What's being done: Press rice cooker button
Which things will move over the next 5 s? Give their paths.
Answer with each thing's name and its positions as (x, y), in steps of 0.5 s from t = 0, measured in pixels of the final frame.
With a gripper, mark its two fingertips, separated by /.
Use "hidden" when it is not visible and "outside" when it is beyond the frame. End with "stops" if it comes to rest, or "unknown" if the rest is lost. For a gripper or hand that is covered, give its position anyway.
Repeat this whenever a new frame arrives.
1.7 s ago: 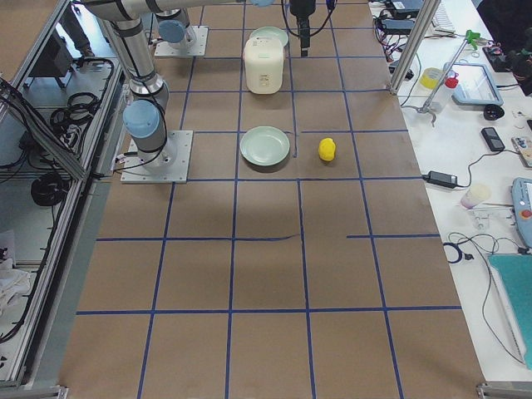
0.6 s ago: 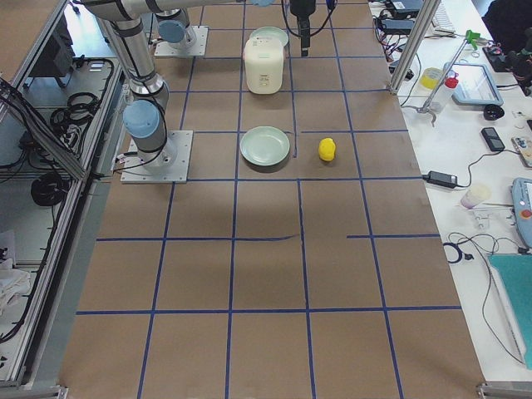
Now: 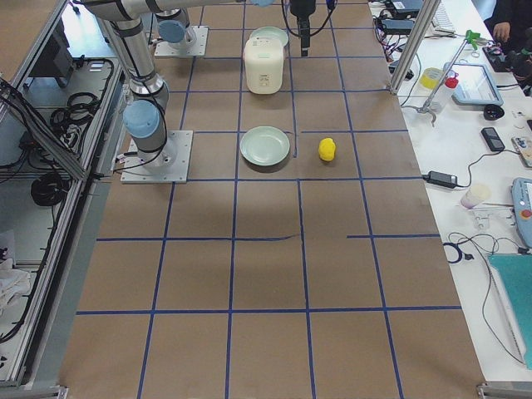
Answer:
robot's right gripper: (302, 39)/(305, 55) (302, 39)/(304, 55) (301, 37)/(301, 52) (302, 35)/(302, 51) (293, 31)/(292, 45) (278, 36)/(276, 46) (268, 43)/(267, 49) (266, 45)/(264, 50) (265, 46)/(265, 49) (264, 49)/(264, 51) (262, 51)/(262, 52)

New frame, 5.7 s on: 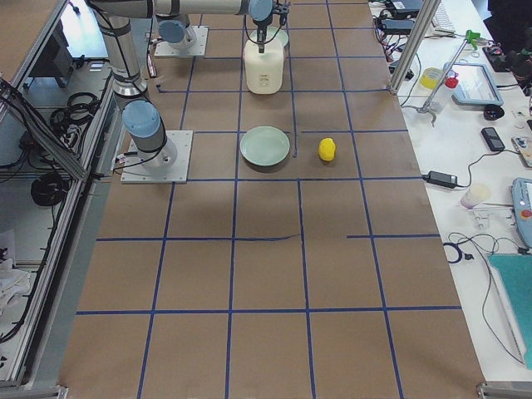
white rice cooker lid: (263, 48) (263, 48) (263, 48) (263, 48) (263, 38) (263, 27) (263, 21) stops
robot's right gripper: (261, 53)/(261, 53) (260, 56)/(260, 56) (261, 56)/(261, 56) (261, 57)/(261, 57) (262, 55)/(262, 55) (268, 37)/(268, 37) (288, 35)/(289, 45) (299, 40)/(302, 55) (303, 44)/(308, 59) (304, 44)/(310, 60) (307, 40)/(311, 57)

